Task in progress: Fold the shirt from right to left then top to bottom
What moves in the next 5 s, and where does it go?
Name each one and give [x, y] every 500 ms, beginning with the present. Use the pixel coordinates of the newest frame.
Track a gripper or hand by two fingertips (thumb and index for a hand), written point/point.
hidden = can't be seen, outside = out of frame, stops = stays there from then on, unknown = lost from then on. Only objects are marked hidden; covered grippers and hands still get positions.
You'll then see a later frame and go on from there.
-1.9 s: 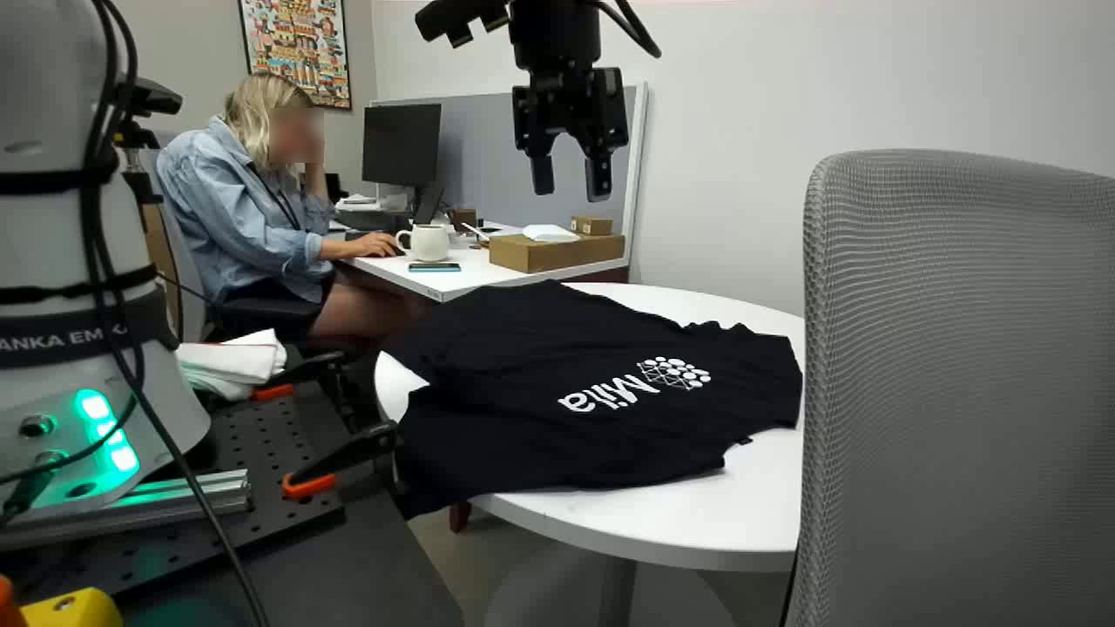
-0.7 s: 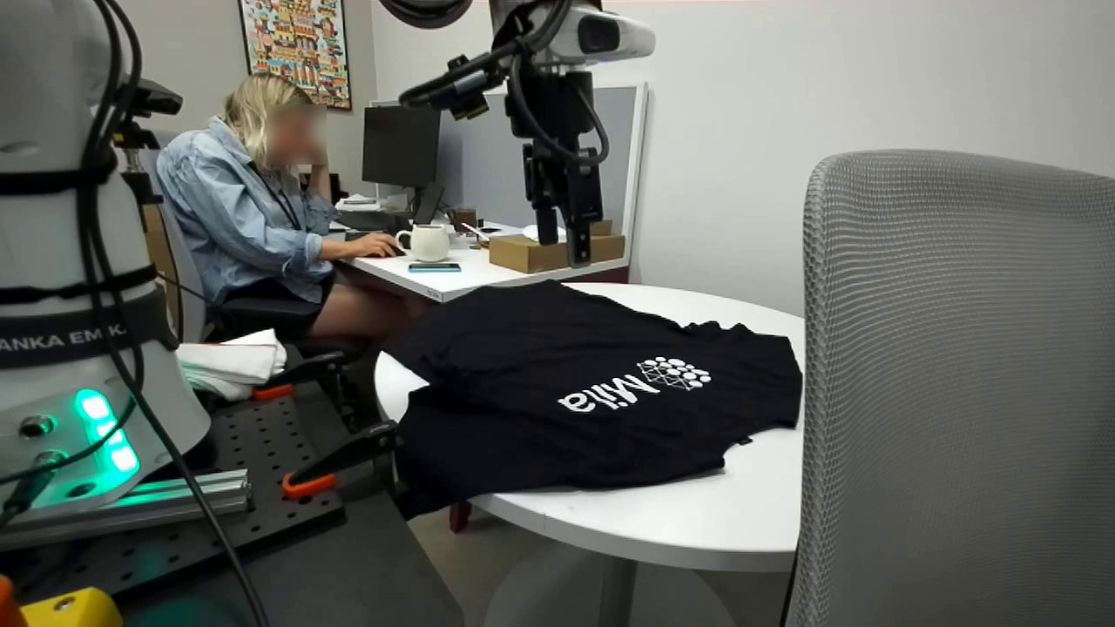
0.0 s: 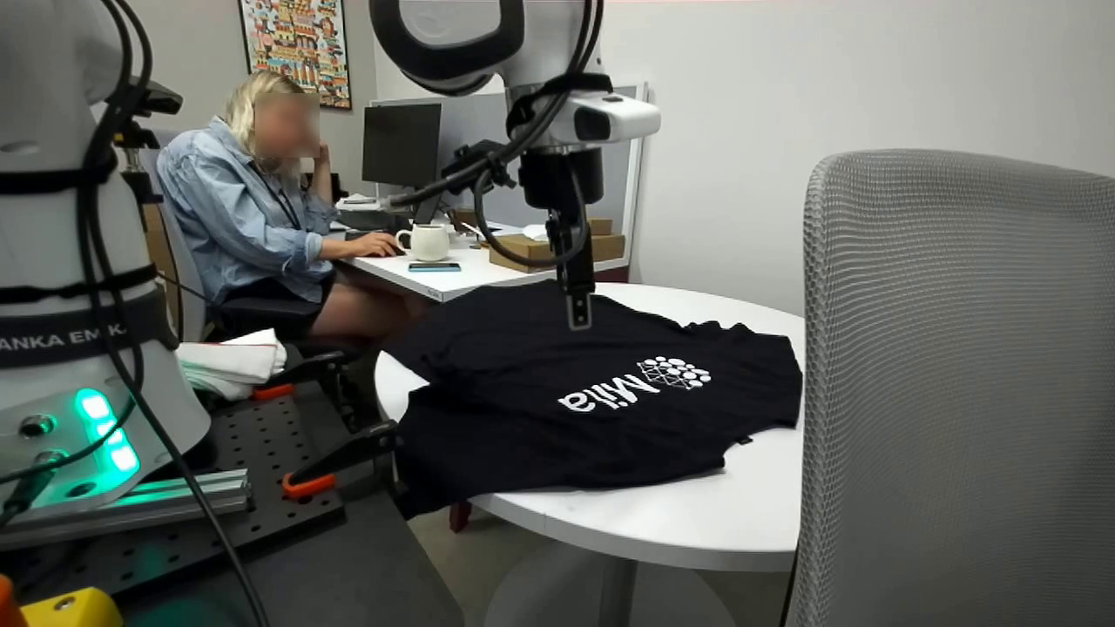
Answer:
black T-shirt with white logo: [589, 387] [589, 387] [589, 387] [589, 387] [589, 387] [589, 388] [589, 388] [589, 386] [599, 374] [606, 363] [614, 354]
human hand on the left: [315, 160]/[315, 141] [294, 152]/[286, 136] [286, 151]/[275, 138] [278, 150]/[266, 140] [276, 149]/[268, 134] [277, 148]/[272, 131] [279, 150]/[275, 132] outside outside [286, 148]/[287, 125] [286, 148]/[287, 125]
gripper: [584, 326]/[570, 295] [559, 408]/[564, 365] [534, 453]/[551, 400] [487, 491]/[516, 431] [444, 508]/[480, 447] [442, 500]/[460, 469] [446, 481]/[447, 479] [459, 455]/[460, 453] [518, 361]/[518, 360] [542, 298]/[542, 297] [584, 266]/[584, 265]

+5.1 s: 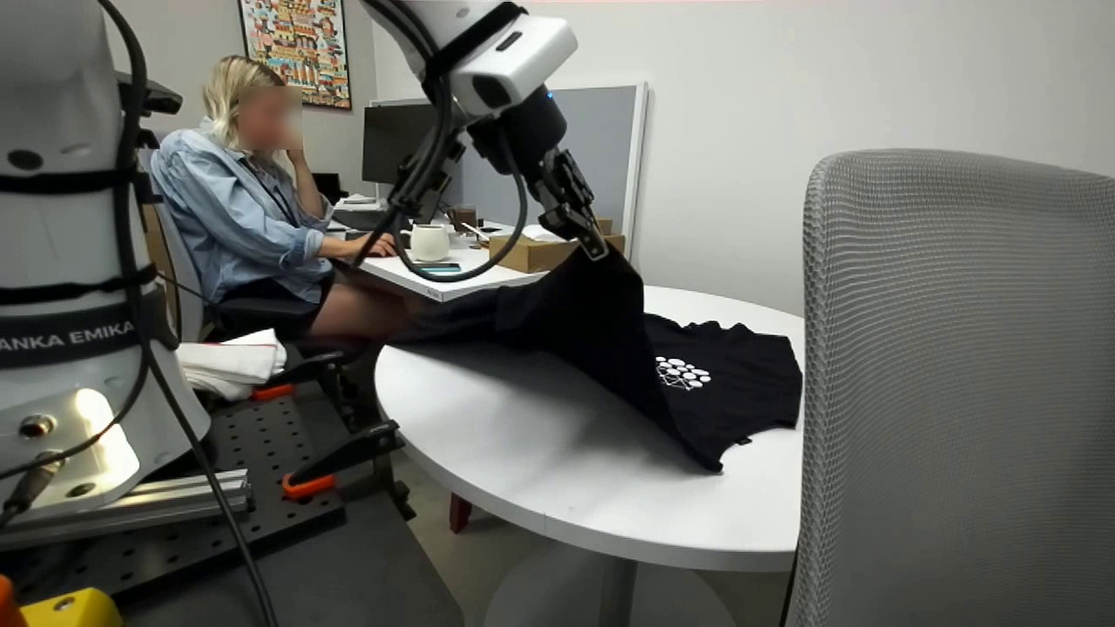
black T-shirt with white logo: [617, 352] [628, 340] [651, 343] [685, 325] [717, 309] [721, 311] [716, 326] [708, 337] [679, 348] [669, 352] [669, 352]
gripper: [602, 255]/[602, 254] [636, 221]/[636, 219] [686, 249]/[686, 248] [772, 200]/[771, 200] [806, 134]/[805, 134] [815, 143]/[814, 143] [805, 182]/[803, 182] [793, 209]/[792, 208] [798, 193]/[782, 190] [814, 180]/[781, 174] [802, 232]/[768, 222]

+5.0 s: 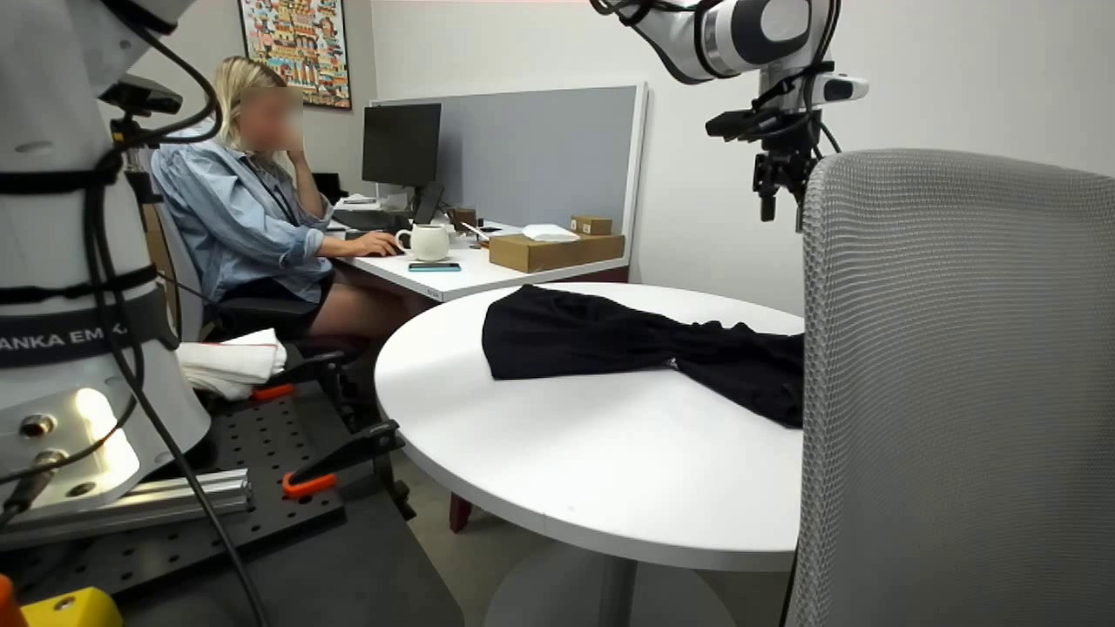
gripper: [802, 232]/[768, 222] [753, 281]/[725, 264] [703, 296]/[680, 276] [630, 320]/[611, 297] [535, 335]/[525, 308] [523, 324]/[515, 297] [526, 338]/[517, 310] [549, 362]/[541, 335] [547, 372]/[538, 345] [541, 380]/[535, 363] [542, 358]/[541, 356]

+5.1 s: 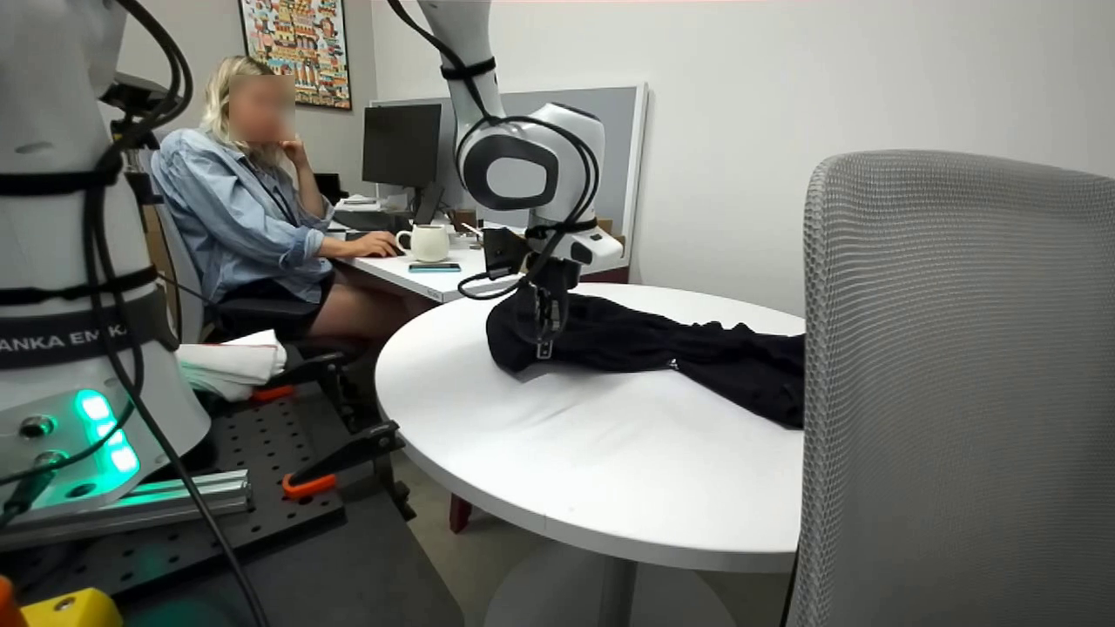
black T-shirt with white logo: [671, 350] [674, 350] [667, 342] [650, 318] [647, 303] [644, 304] [644, 317] [653, 337] stops
gripper: [544, 355]/[543, 354] [577, 341]/[576, 340] [586, 287]/[585, 286] [560, 210]/[559, 209] [565, 171]/[564, 171] [565, 176]/[565, 176] [547, 180]/[546, 179] [557, 181]/[543, 175] [581, 178]/[557, 169] [633, 209]/[609, 198] [709, 231]/[673, 221]

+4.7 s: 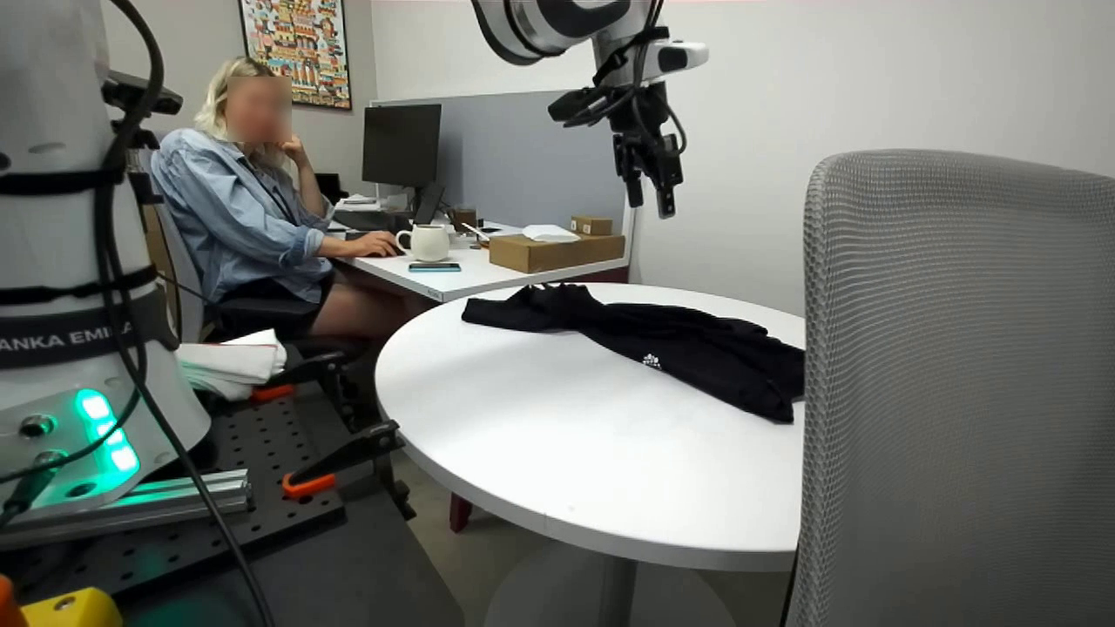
black T-shirt with white logo: [655, 341] [655, 341] [655, 341] [655, 341] [655, 341] [655, 341] [656, 341] [659, 341] [688, 328] [717, 316] [737, 293]
human hand on the left: [279, 148]/[281, 136] [280, 149]/[279, 137] [283, 152]/[277, 143] [288, 154]/[279, 145] [289, 155]/[282, 145] [289, 155]/[283, 145] [289, 155]/[283, 145] [290, 155]/[285, 145] [298, 158]/[294, 145] [306, 161]/[303, 146] [312, 164]/[310, 146]
gripper: [666, 217]/[637, 207] [752, 254]/[708, 242] [794, 301]/[744, 286] [797, 341]/[748, 325] [813, 388]/[761, 366] [817, 429]/[765, 398] [811, 426]/[768, 399] [787, 405]/[772, 395] [785, 381]/[782, 380] [822, 277]/[819, 276] [837, 185]/[834, 184]

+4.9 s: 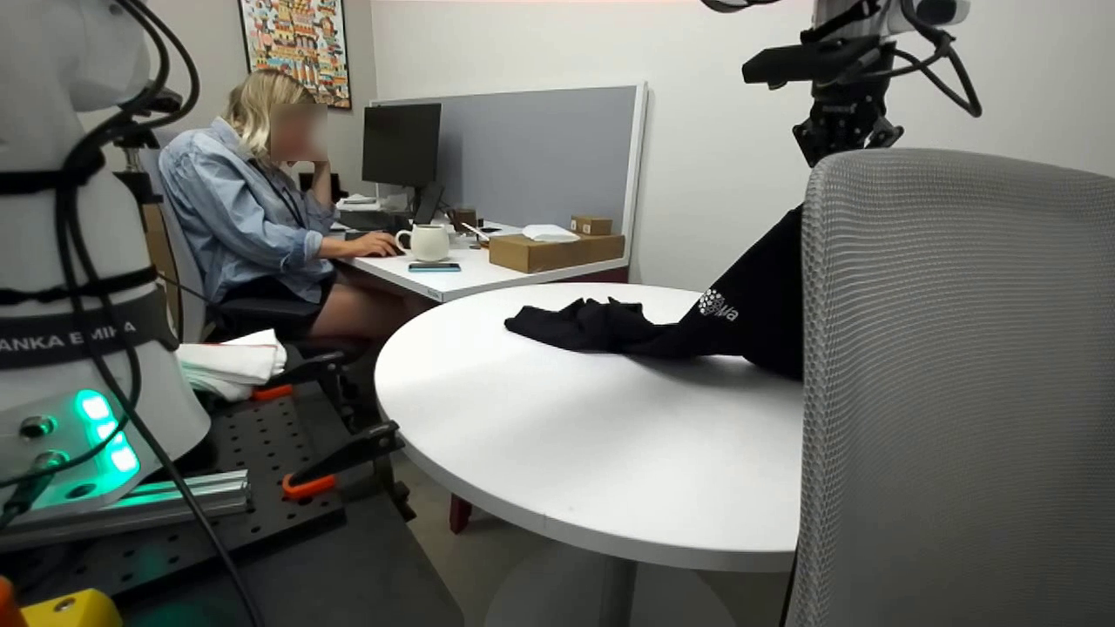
black T-shirt with white logo: [739, 307] [734, 257] [729, 207] [724, 158] [711, 131] [672, 125] [651, 127] [661, 163] [670, 199] [665, 236] [626, 278]
human hand on the left: [312, 164]/[310, 146] [312, 164]/[311, 147] [313, 165]/[311, 147] [314, 165]/[312, 148] [313, 165]/[311, 148] [309, 162]/[304, 146] [292, 154]/[285, 140] [277, 157]/[267, 143] [261, 160]/[249, 147] [248, 162]/[234, 150] [246, 162]/[232, 152]
human hand on the right: [387, 249]/[402, 249] [387, 249]/[402, 249] [387, 249]/[402, 249] [387, 249]/[402, 249] [387, 249]/[402, 249] [387, 249]/[402, 249] [381, 245]/[396, 245] [335, 215]/[347, 211] [289, 184]/[299, 178] [251, 160]/[258, 152] [247, 160]/[254, 152]
gripper: [835, 207]/[832, 206] [837, 98]/[834, 98] outside outside outside outside outside outside outside outside [633, 96]/[631, 96]

